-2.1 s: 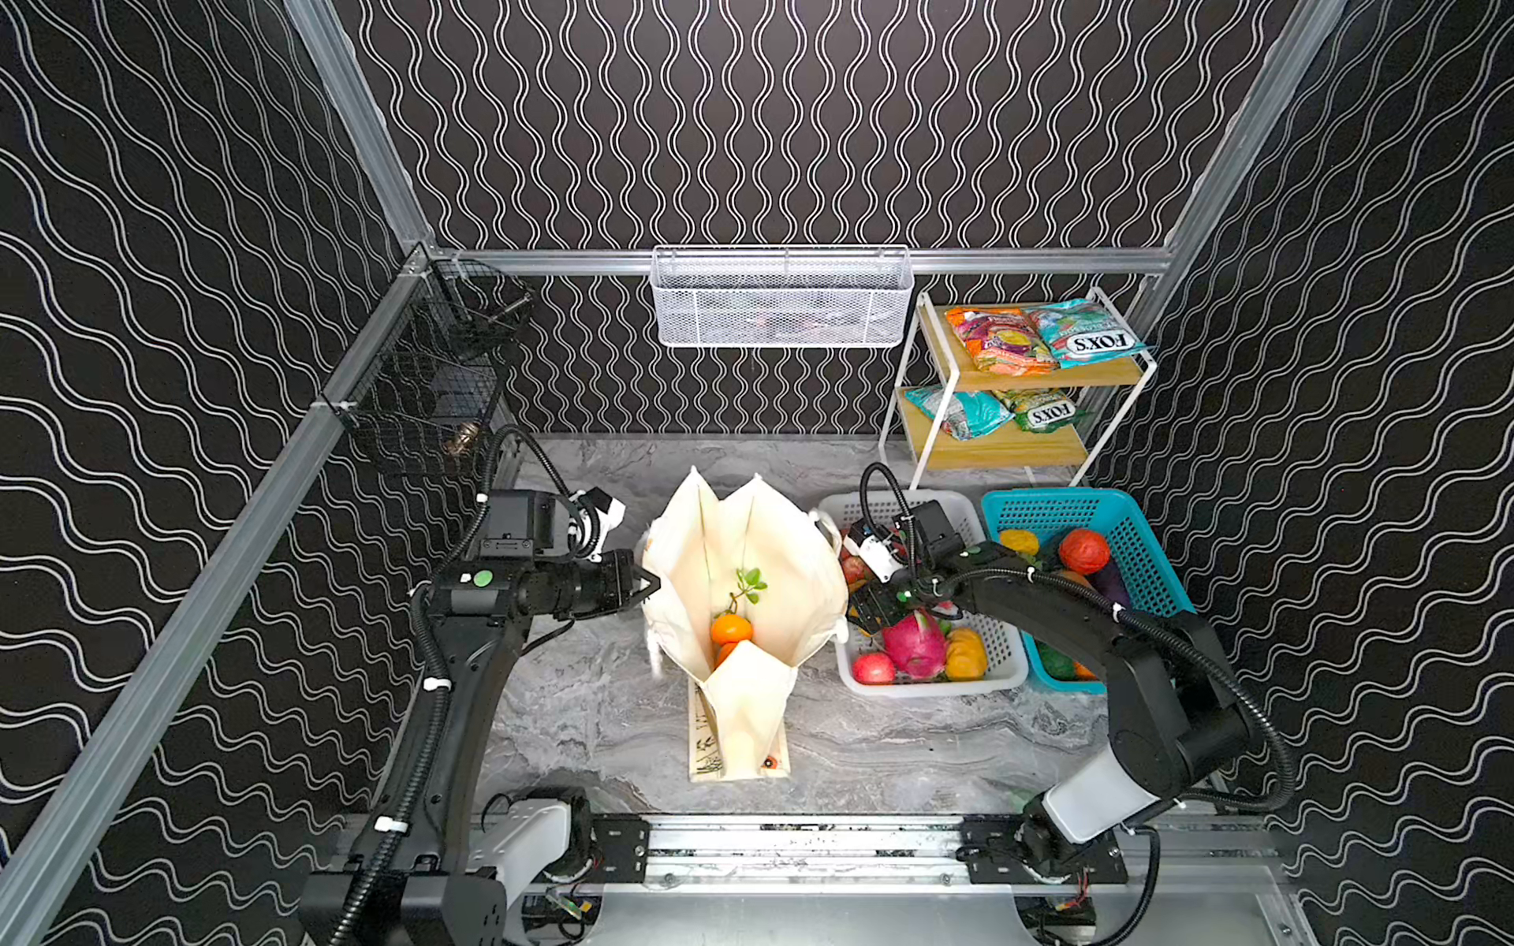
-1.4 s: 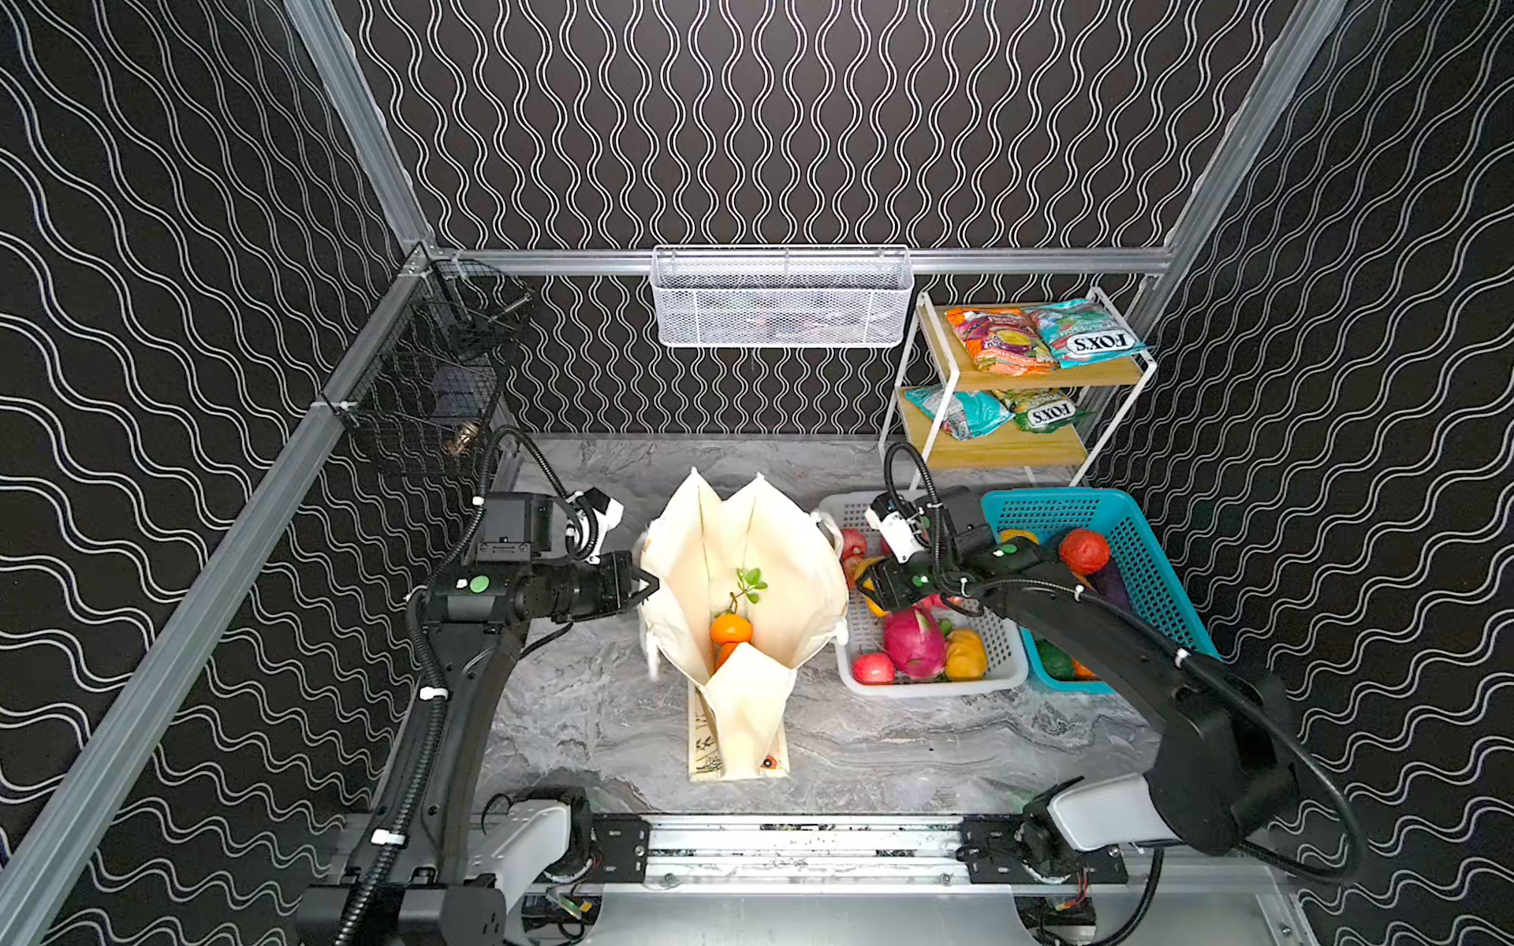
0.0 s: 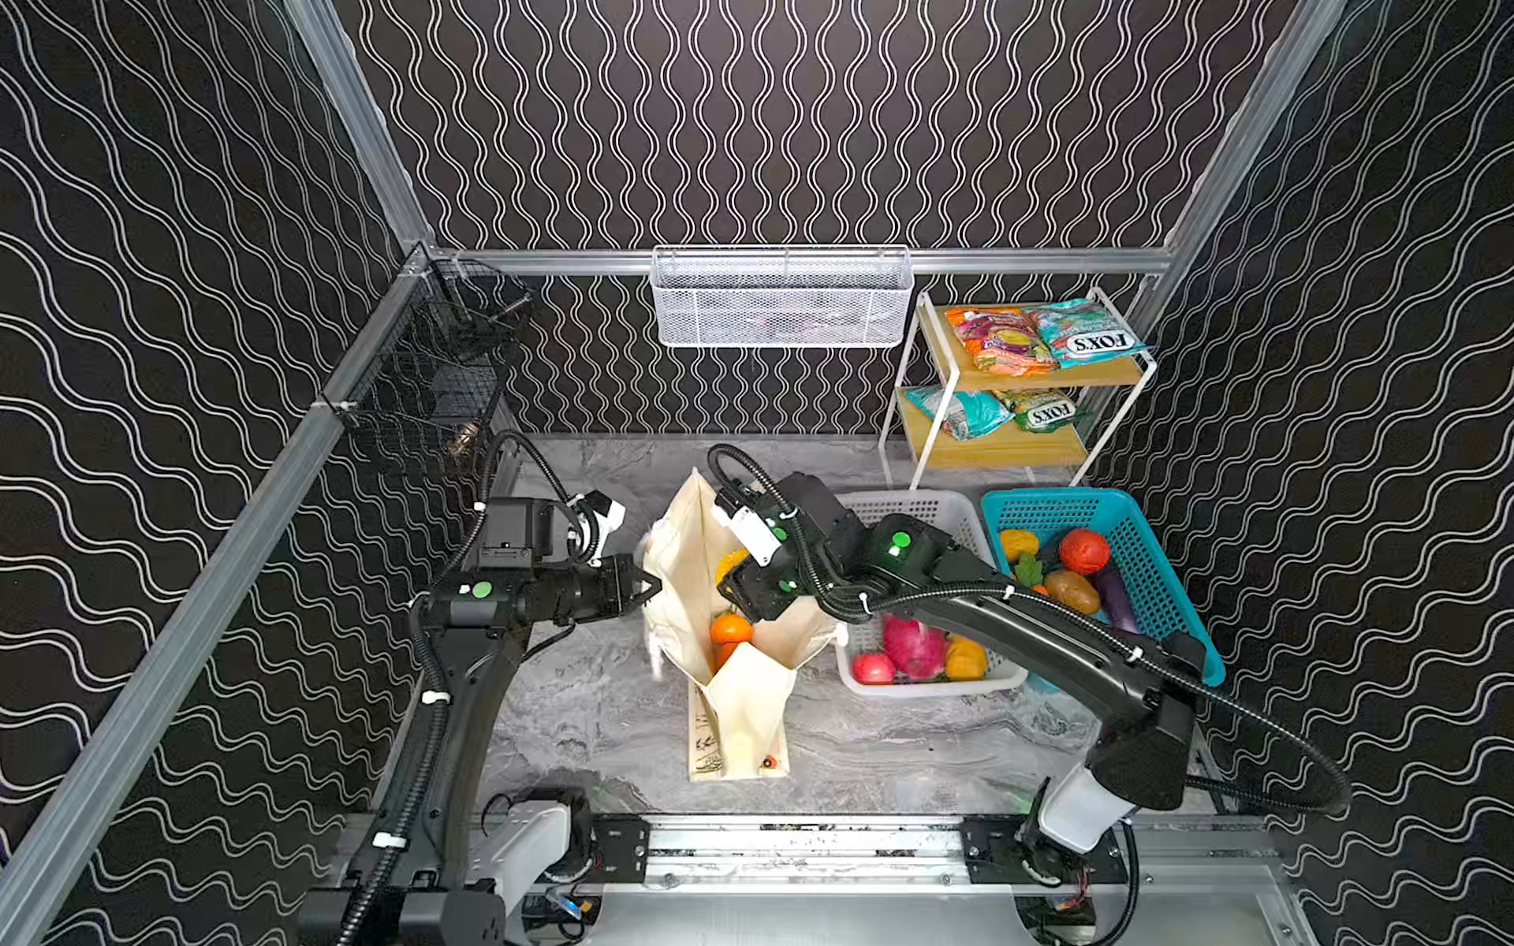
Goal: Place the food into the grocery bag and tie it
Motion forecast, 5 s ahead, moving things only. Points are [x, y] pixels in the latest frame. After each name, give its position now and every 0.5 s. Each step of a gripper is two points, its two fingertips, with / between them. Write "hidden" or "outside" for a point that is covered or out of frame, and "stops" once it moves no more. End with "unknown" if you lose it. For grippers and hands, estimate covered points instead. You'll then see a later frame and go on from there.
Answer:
yellow mango: [740, 575] [745, 594] [750, 604] [755, 615] [760, 623] stops
robot's right gripper: [724, 588]/[754, 557] [729, 601]/[757, 573] [723, 617]/[750, 590] [724, 634]/[751, 607] [751, 636]/[781, 608] [744, 636]/[778, 605] [728, 627]/[768, 588] [721, 572]/[771, 525] [827, 518]/[894, 493] [883, 583]/[948, 574] [890, 632]/[952, 621]

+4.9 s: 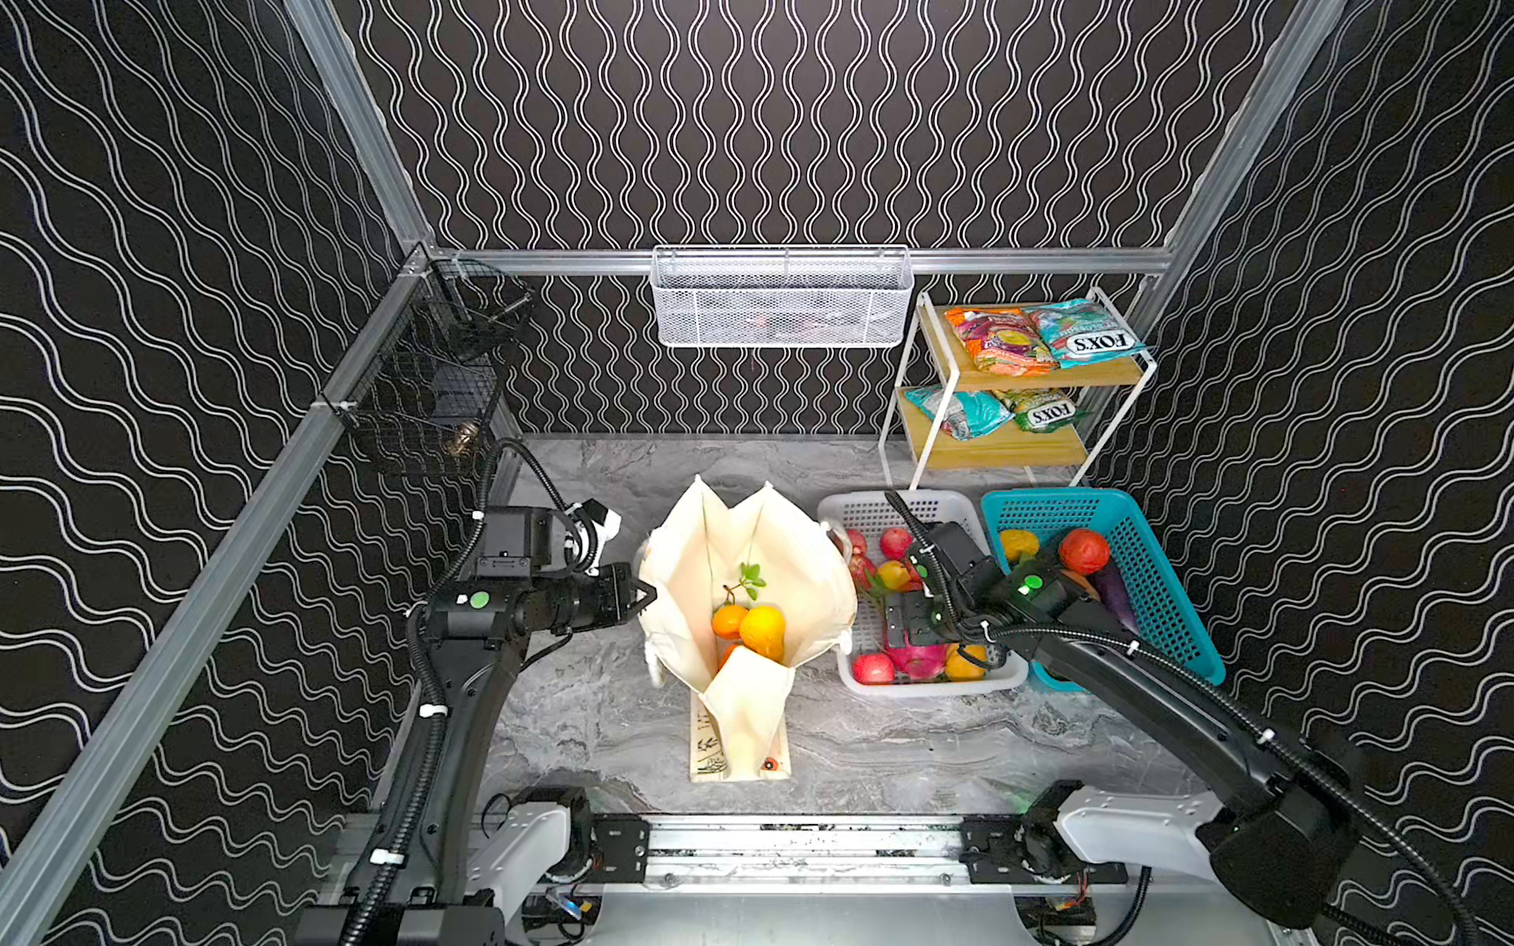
pink dragon fruit: [913, 639] [913, 639] [913, 639] [913, 639] [913, 639] [916, 622] [925, 492] [773, 506] [751, 573] [740, 606] [738, 615]
robot's right gripper: [889, 621]/[952, 611] [889, 644]/[948, 629] [884, 644]/[940, 629] [886, 645]/[941, 630] [888, 644]/[936, 632] [890, 629]/[938, 619] [896, 501]/[950, 497] [742, 530]/[787, 510] [730, 596]/[773, 575] [717, 627]/[759, 605] [713, 636]/[757, 619]

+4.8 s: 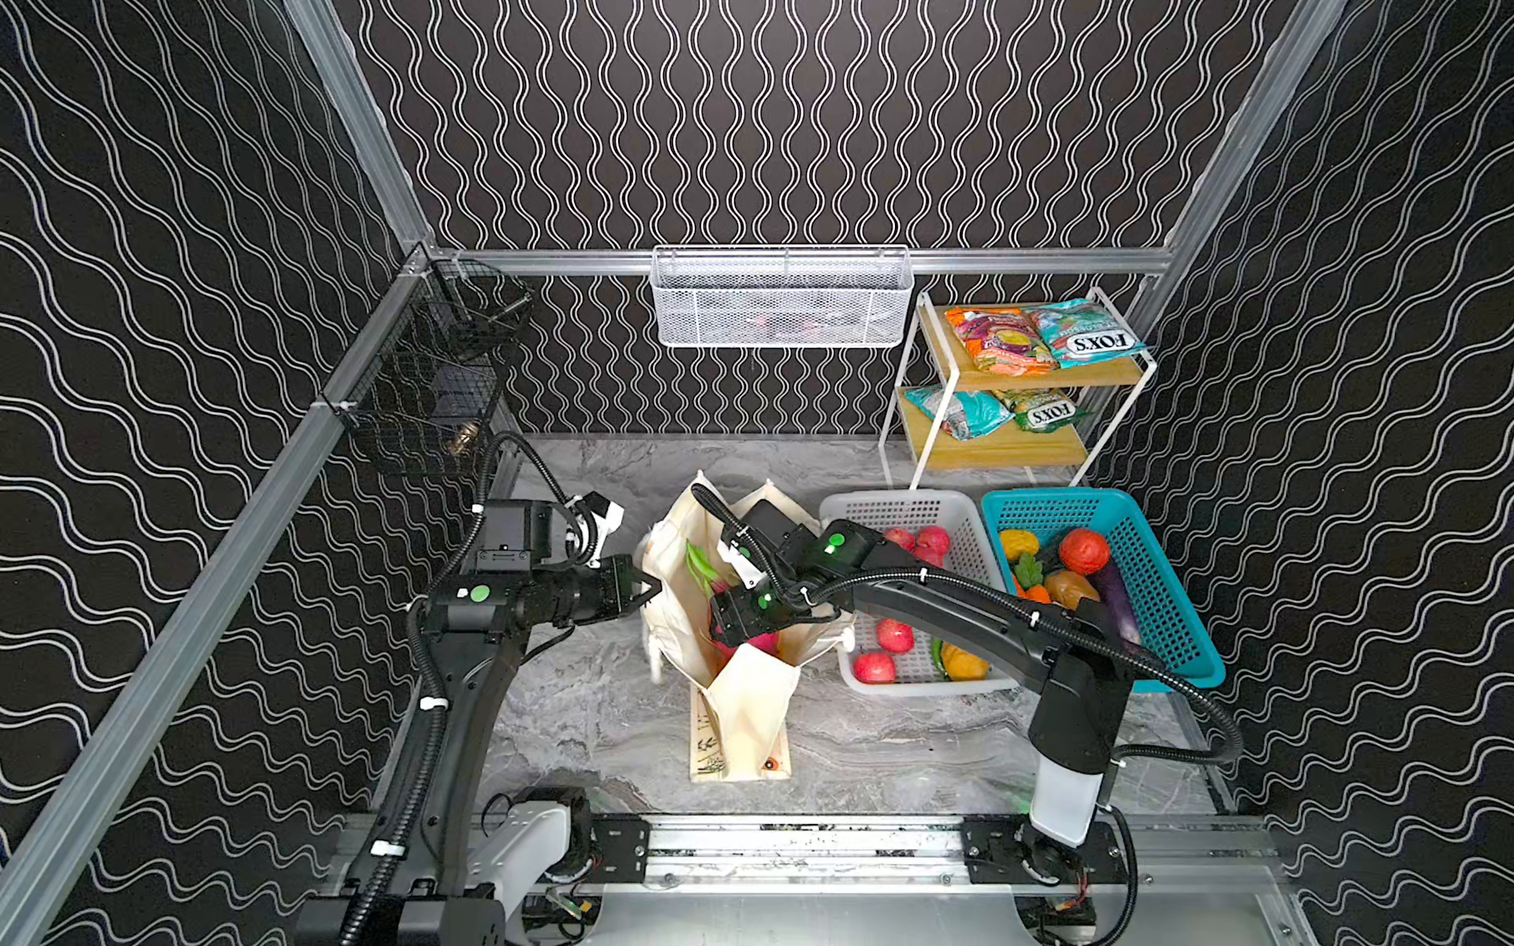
robot's right gripper: [715, 634]/[758, 615] [705, 642]/[750, 628] [698, 642]/[743, 628] [695, 644]/[751, 626] [683, 605]/[743, 585] [713, 541]/[782, 518] [841, 520]/[913, 511] [914, 553]/[980, 554] [902, 604]/[962, 605] [880, 621]/[931, 626] [872, 635]/[924, 643]

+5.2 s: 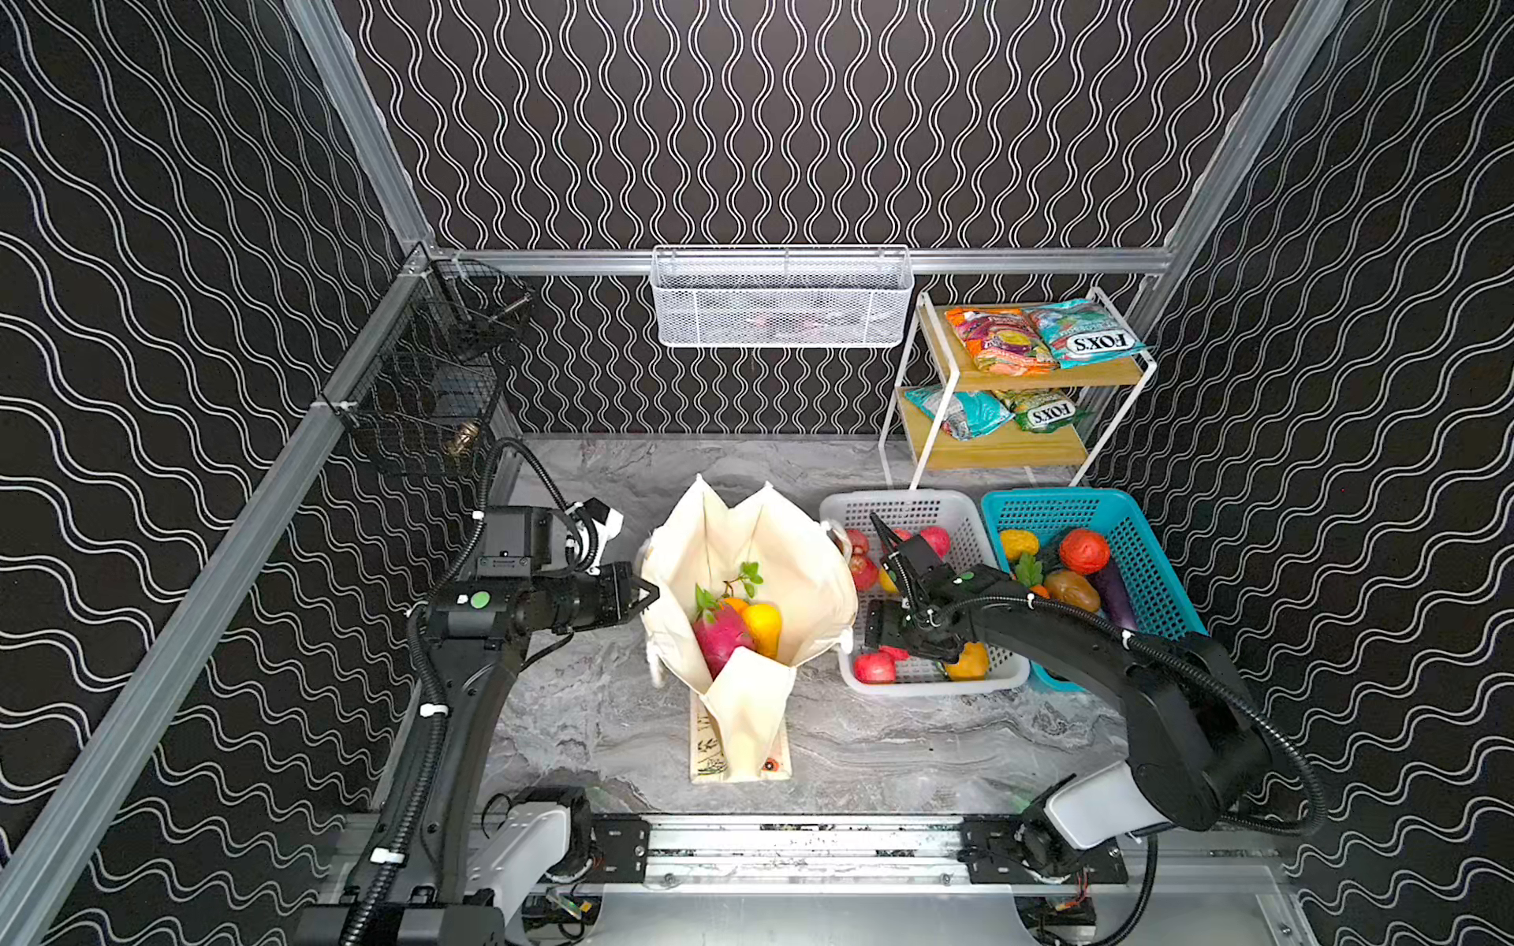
pink-red peach: [894, 641] [894, 641] [897, 615] [901, 581] [882, 523] hidden hidden hidden hidden hidden [755, 598]
robot's right gripper: [870, 638]/[922, 646] [869, 638]/[913, 645] [877, 631]/[910, 637] [889, 585]/[924, 591] [826, 516]/[865, 511] [721, 591]/[756, 575] [725, 620]/[757, 603] [732, 626]/[763, 610] [737, 628]/[772, 609] [733, 623]/[776, 601] [717, 576]/[772, 549]

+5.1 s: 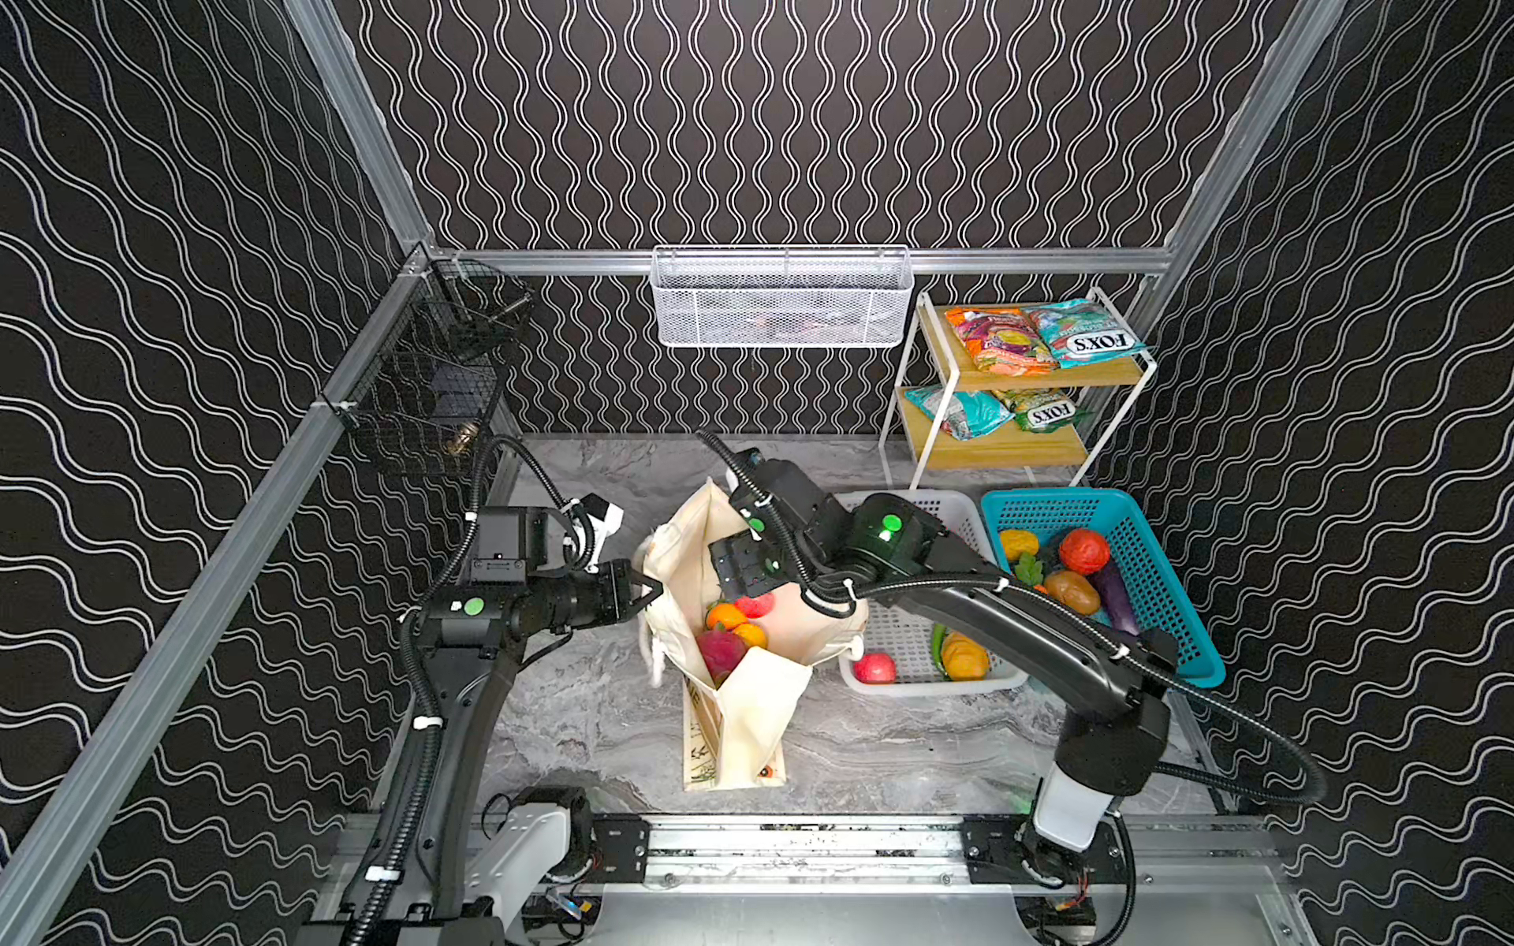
robot's right gripper: [718, 560]/[775, 533] [845, 494]/[910, 490] [982, 507]/[1048, 530] [1054, 495]/[1115, 527] [1090, 504]/[1148, 536] [1083, 516]/[1136, 548] [1071, 525]/[1119, 560] [1065, 536]/[1105, 568] [1067, 539]/[1098, 565] [1079, 522]/[1111, 550] [1068, 518]/[1101, 548]

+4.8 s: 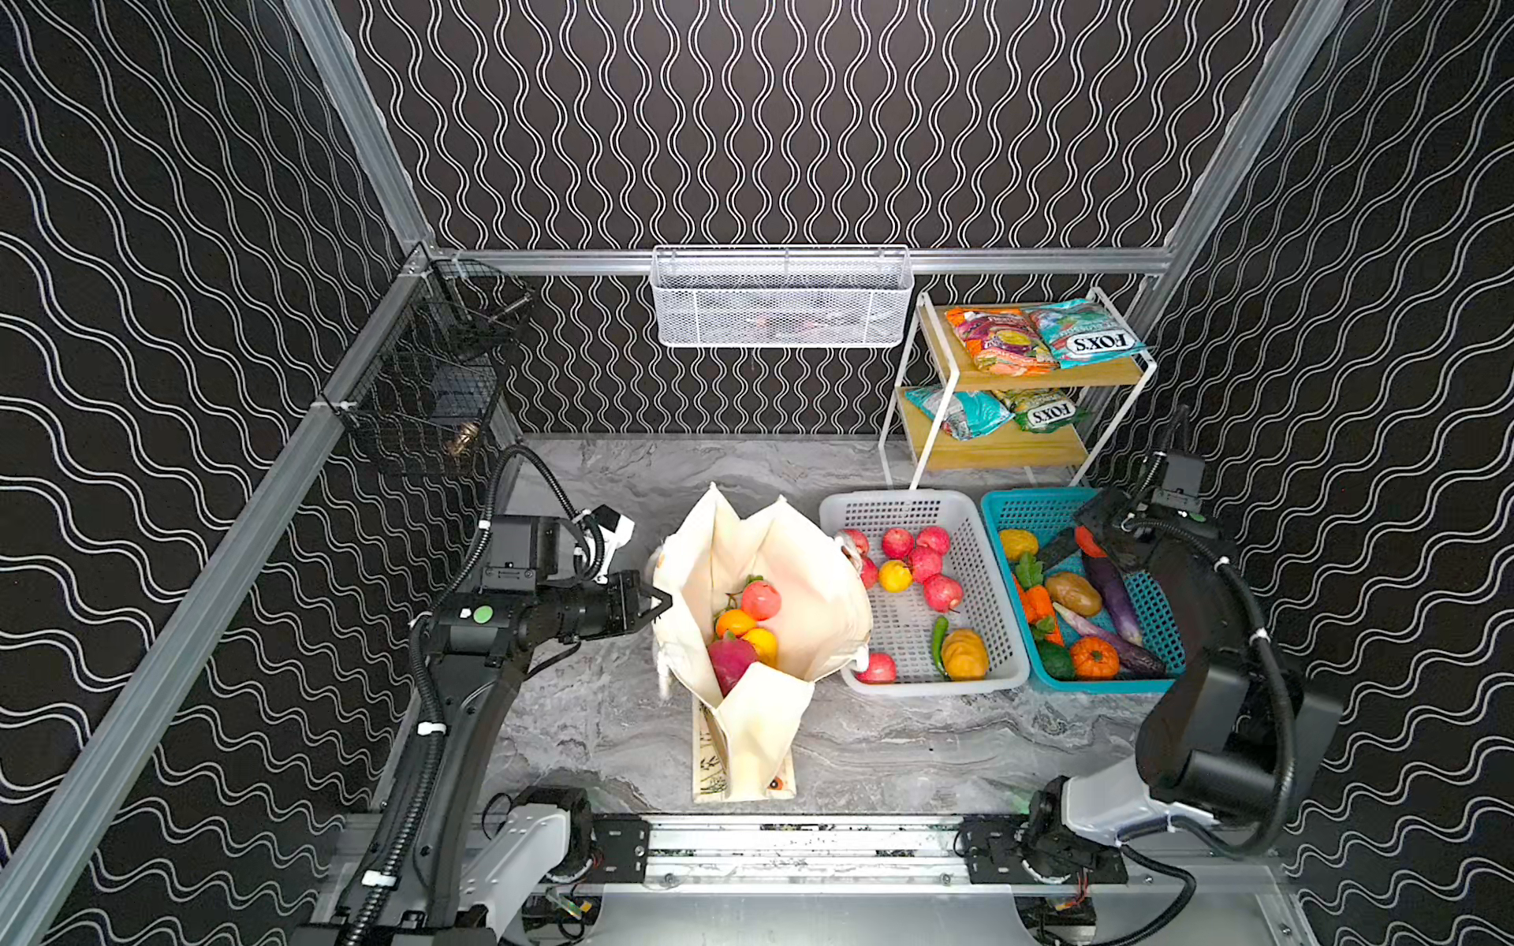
red tomato: [1098, 537] [1024, 534] [901, 547] [777, 560] [740, 584] [731, 603] hidden hidden [790, 613] stops
robot's right gripper: [1085, 516]/[1118, 546] [1009, 506]/[1045, 530] [887, 516]/[926, 523] [742, 568]/[783, 555] [715, 600]/[754, 582] [705, 625]/[741, 604] [708, 639]/[740, 616] [758, 616]/[792, 596] [771, 606]/[805, 586] [767, 613]/[801, 593] [759, 617]/[803, 589]

